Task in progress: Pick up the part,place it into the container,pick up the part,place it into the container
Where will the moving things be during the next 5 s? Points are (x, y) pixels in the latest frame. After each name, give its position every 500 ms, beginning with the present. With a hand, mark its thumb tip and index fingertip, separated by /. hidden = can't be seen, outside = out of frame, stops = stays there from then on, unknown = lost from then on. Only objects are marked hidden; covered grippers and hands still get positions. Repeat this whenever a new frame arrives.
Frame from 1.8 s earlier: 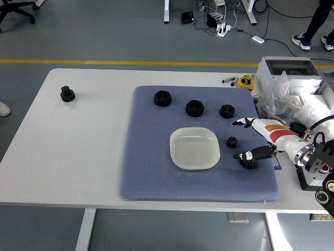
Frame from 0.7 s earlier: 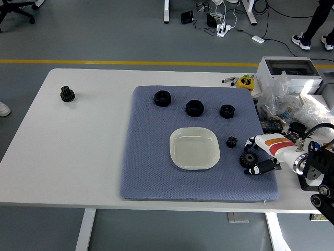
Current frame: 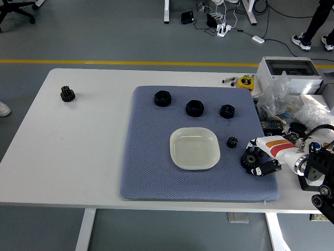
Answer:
large black gear: (250, 161) (245, 154) (218, 136) (204, 141) (189, 152) (184, 150) (179, 154) stops
small black gear: (232, 142) (232, 142) hidden (215, 138) hidden hidden (215, 138) stops
white and black robot hand: (247, 171)/(246, 152) (243, 165)/(242, 146) (217, 147)/(213, 127) (203, 152)/(200, 132) (188, 163)/(184, 143) (185, 158)/(176, 134) (196, 140)/(186, 101) (214, 139)/(206, 108) (216, 141)/(211, 119) (217, 145)/(210, 127) (217, 146)/(212, 131)
human hand with bracelet on the left: outside outside outside outside outside outside outside outside (7, 53)/(8, 59) (52, 40)/(55, 47) (107, 68)/(110, 73)

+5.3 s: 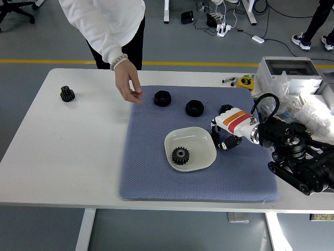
small black gear: (215, 138) (218, 136) (223, 124) (203, 137) (193, 145) (184, 153) (179, 153) stops
white and black robot hand: (218, 145)/(213, 132) (221, 143)/(219, 130) (224, 132)/(225, 118) (204, 144)/(202, 130) (194, 152)/(192, 138) (187, 158)/(183, 146) (188, 152)/(183, 141) (199, 141)/(197, 128) (228, 102)/(232, 92) (247, 96)/(248, 83) (301, 86)/(284, 72)
human hand with bracelet on the left: (139, 92)/(143, 95) (166, 126)/(170, 122) (149, 109)/(151, 113) (82, 54)/(80, 58) (60, 43)/(59, 47) (29, 52)/(28, 56) (2, 42)/(1, 45) outside outside outside outside

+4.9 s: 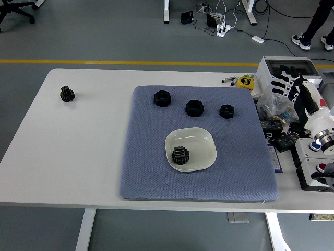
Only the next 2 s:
white and black robot hand: (300, 84)/(281, 66) (307, 96)/(294, 93) (304, 116)/(294, 113) (291, 127)/(285, 122) (292, 120)/(285, 115)

